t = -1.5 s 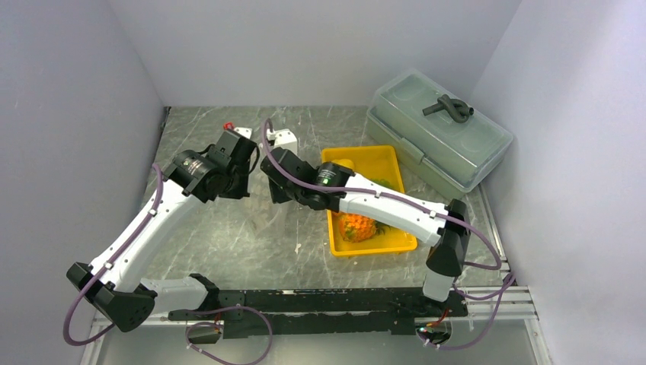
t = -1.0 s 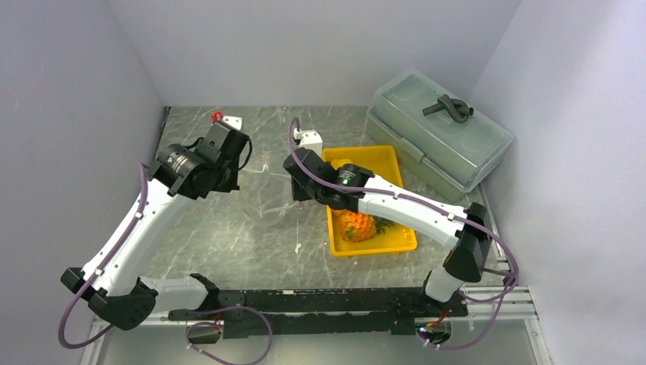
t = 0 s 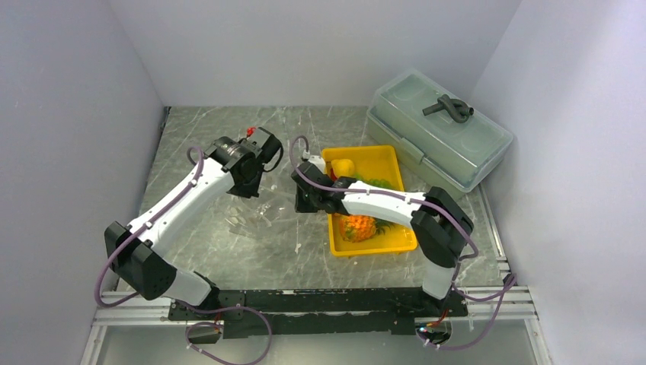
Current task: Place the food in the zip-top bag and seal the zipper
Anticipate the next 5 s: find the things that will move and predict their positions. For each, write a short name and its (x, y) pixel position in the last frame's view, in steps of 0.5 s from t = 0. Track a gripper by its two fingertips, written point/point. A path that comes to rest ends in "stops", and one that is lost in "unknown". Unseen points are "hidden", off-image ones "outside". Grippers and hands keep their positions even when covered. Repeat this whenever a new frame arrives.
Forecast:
clear zip-top bag: (258, 212) (257, 210) (255, 208) (253, 207) (249, 207) (247, 207) (244, 209) stops
robot's left gripper: (240, 194)/(240, 194) (239, 190)/(239, 190) (236, 190)/(236, 190) (235, 189)/(235, 189) (234, 189)/(234, 189) (233, 190)/(233, 190) (230, 193)/(230, 193) (229, 195)/(229, 195) stops
robot's right gripper: (298, 206)/(298, 206) (299, 201)/(303, 201) (296, 189)/(309, 189) (321, 186)/(341, 186) (350, 208)/(378, 202) (349, 225)/(378, 213) (346, 225)/(373, 212) (350, 222)/(369, 216) (359, 208)/(370, 209) (365, 205)/(388, 206) (356, 214)/(382, 199)

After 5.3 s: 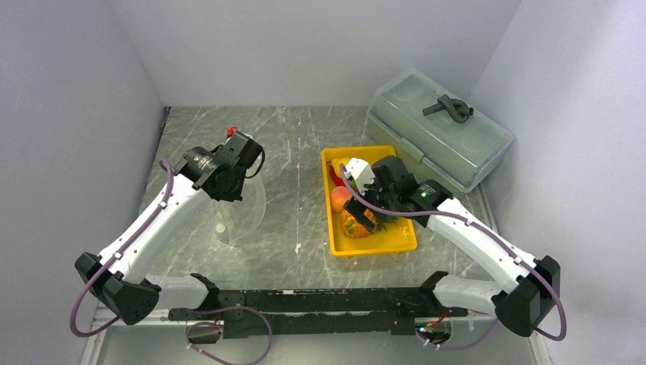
toy pineapple: (364, 222) (364, 222) (363, 222) (362, 219) (360, 214) (354, 210) (337, 206) (319, 202) (302, 204) (287, 216) (280, 217)
toy peach: (341, 199) (341, 199) (341, 197) (341, 191) (340, 182) (340, 186) hidden hidden hidden (340, 186) hidden
robot's left gripper: (225, 194)/(225, 194) (224, 195)/(224, 195) (224, 196)/(224, 196) (222, 197)/(222, 197) (222, 197)/(222, 197) (223, 197)/(223, 197) (226, 196)/(226, 196) (233, 196)/(233, 196) (239, 197)/(239, 197) (244, 197)/(244, 197) (246, 197)/(246, 197)
robot's right gripper: (358, 220)/(376, 195) (368, 229)/(373, 199) (377, 231)/(381, 202) (374, 233)/(378, 208) (375, 219)/(375, 219) (376, 208)/(376, 207) (369, 197)/(370, 197) (342, 207)/(342, 207) (321, 219)/(321, 219) (307, 229)/(307, 229) (299, 235)/(299, 235)

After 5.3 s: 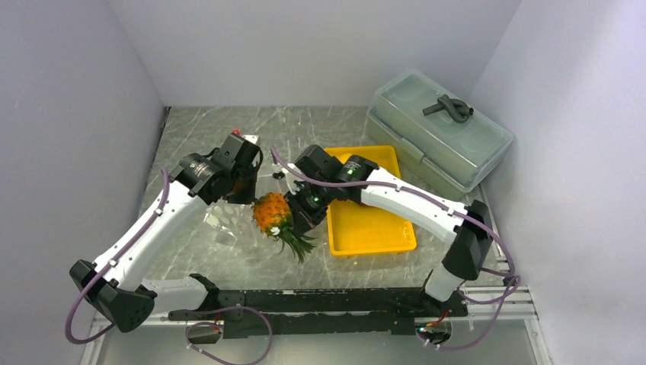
clear zip-top bag: (235, 214) (235, 216) (234, 220) (234, 220) (234, 220) (234, 220) (234, 220) (235, 220) (260, 215) (271, 213) (271, 210)
toy pineapple: (279, 220) (272, 224) (265, 226) (262, 223) (262, 224) (261, 227) (262, 226) (263, 226) (264, 220) (264, 214) (265, 214)
robot's right gripper: (296, 234)/(296, 234) (287, 237)/(287, 237) (277, 238)/(285, 232) (283, 215)/(293, 209) (284, 216)/(295, 210) (267, 206)/(278, 201) (268, 205)/(278, 201) (271, 202)/(271, 202) (283, 190)/(283, 189) (287, 189)/(287, 189) (287, 186)/(287, 186)

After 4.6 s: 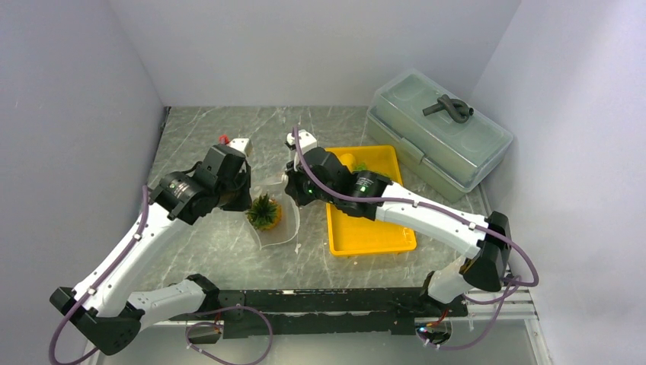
clear zip-top bag: (272, 213) (271, 209) (263, 193) (264, 210) (268, 213) (268, 209) (268, 209) (267, 210) (267, 212) stops
toy pineapple: (264, 213) (265, 215) (253, 199) (259, 211) (266, 214) (268, 214) (267, 214) (266, 215) (264, 216) stops
robot's left gripper: (250, 201)/(250, 201) (244, 194)/(244, 194) (237, 179)/(237, 179) (247, 194)/(247, 194) (257, 195)/(257, 195) (252, 196)/(252, 196) (251, 197)/(251, 197) (249, 198)/(249, 198) (246, 199)/(246, 199) stops
robot's right gripper: (288, 189)/(288, 189) (284, 184)/(284, 183) (278, 167)/(278, 166) (287, 190)/(287, 190) (299, 196)/(300, 195) (318, 200)/(332, 196) (341, 185)/(366, 182) (342, 182)/(368, 182) (331, 180)/(356, 186) (331, 177)/(353, 185) (335, 179)/(348, 184)

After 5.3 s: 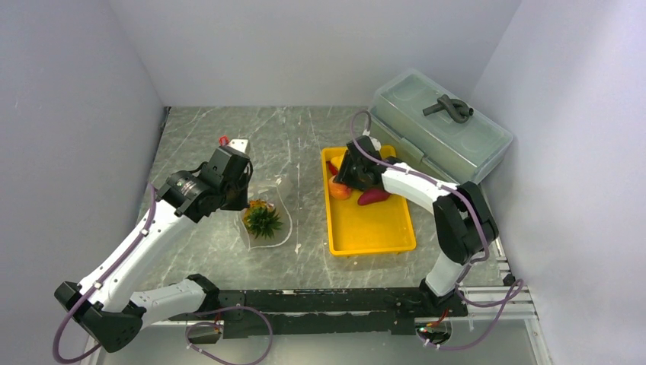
toy peach: (340, 188) (348, 183) (346, 181) (333, 185) (298, 198) (270, 208) (264, 203) (265, 194) (265, 187) (264, 187) (259, 189)
robot's right gripper: (337, 181)/(349, 185) (346, 179)/(358, 183) (349, 175)/(361, 178) (332, 185)/(344, 184) (300, 200)/(310, 194) (271, 210)/(281, 203) (262, 205)/(274, 198) (263, 193)/(276, 188) (258, 185)/(271, 180) (255, 190)/(272, 185) (254, 186)/(277, 180)

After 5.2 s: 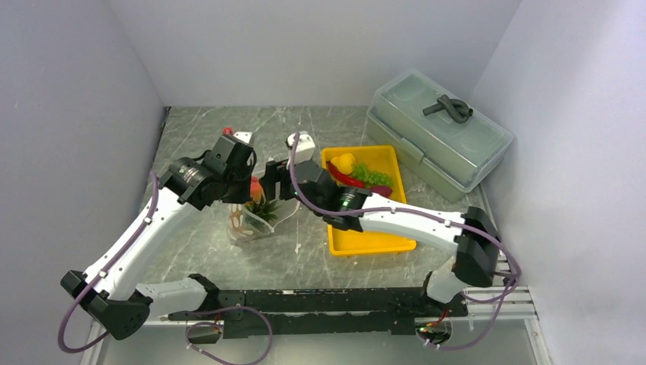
toy peach: (257, 190) (261, 194) (260, 196) (265, 192) (271, 188) (266, 196) stops
robot's left gripper: (246, 196)/(246, 196) (245, 192)/(245, 192) (246, 193)/(246, 193) (244, 189)/(244, 189) (234, 179)/(234, 179) (239, 191)/(239, 191) stops
robot's right gripper: (261, 179)/(284, 172) (281, 191)/(304, 183) (283, 212)/(301, 206) (279, 197)/(279, 197) (283, 193)/(283, 193) (290, 210)/(290, 210) (289, 202)/(307, 198) (322, 173)/(346, 170) (337, 164)/(364, 159) (335, 160)/(360, 155) (335, 159)/(359, 155)

